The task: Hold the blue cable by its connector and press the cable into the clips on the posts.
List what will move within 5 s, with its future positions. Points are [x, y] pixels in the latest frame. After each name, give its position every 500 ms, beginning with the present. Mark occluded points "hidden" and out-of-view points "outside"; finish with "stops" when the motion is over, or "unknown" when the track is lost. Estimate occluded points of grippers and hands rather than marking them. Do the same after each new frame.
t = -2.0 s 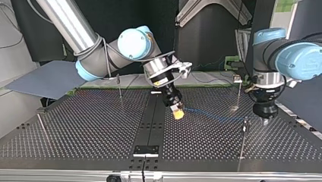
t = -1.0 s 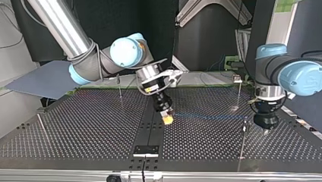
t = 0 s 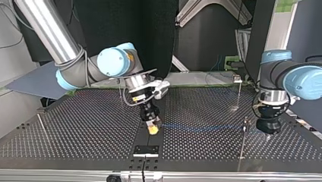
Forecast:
robot's left gripper: [268, 139] [268, 142] [263, 140] [262, 137] [263, 128] [253, 112] [251, 106] [251, 105] [246, 105] [246, 106] [244, 110]

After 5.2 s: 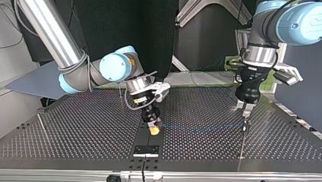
robot's left gripper: [243, 110] [243, 110] [249, 109] [248, 108] [237, 111] [226, 119] [224, 126] [225, 134] [227, 135] stops

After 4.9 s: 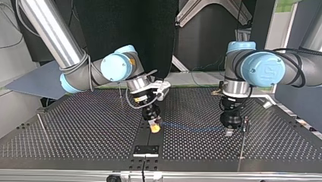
blue cable: [221, 113] [220, 111] [220, 109] [217, 105] [214, 99] [212, 95] [211, 93] [209, 92] [207, 91] [205, 91] [203, 90]
robot's left gripper: [229, 134] [220, 125] [208, 114] [200, 105] [192, 94] [185, 83] [178, 76] [170, 69] [166, 64] [158, 62] [149, 62]
robot's right gripper: [157, 125] [156, 116] [155, 104] [154, 93] [152, 80] [148, 75] [146, 73] [141, 68] [135, 65] [129, 64] [123, 62]

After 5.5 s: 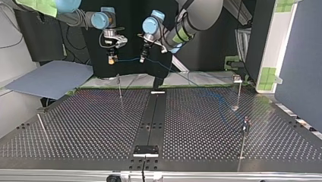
blue cable: [201, 89] [198, 89] stops
robot's left gripper: [142, 62] [140, 63] [137, 64] [134, 65] [131, 69] [129, 68] [125, 77] [129, 76] [128, 79] [128, 81] [129, 83]
robot's right gripper: [113, 61] [102, 63] [97, 66] [89, 67] [89, 71] [89, 72] [92, 71] stops

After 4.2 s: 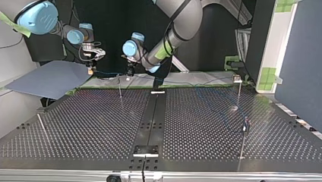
blue cable: [196, 86] [196, 87] [196, 88] [195, 90] [194, 93] [193, 95] [192, 98] [192, 99] [193, 95] [194, 91] [194, 89]
robot's left gripper: [128, 80] [128, 83] [129, 83] [133, 83] [132, 85] [132, 87] [133, 91] [137, 92] [134, 88] [130, 81] [127, 71]
robot's right gripper: [93, 71] [93, 72] [93, 73] [93, 75] [91, 77] [90, 79] [88, 82] [87, 82] [88, 82] [90, 81] [90, 80]

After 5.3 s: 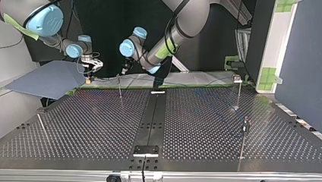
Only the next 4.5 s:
robot's left gripper: [126, 71] [123, 73] [124, 71] [124, 72] [125, 71] [126, 73] [135, 71] [142, 66] [149, 62] [154, 56]

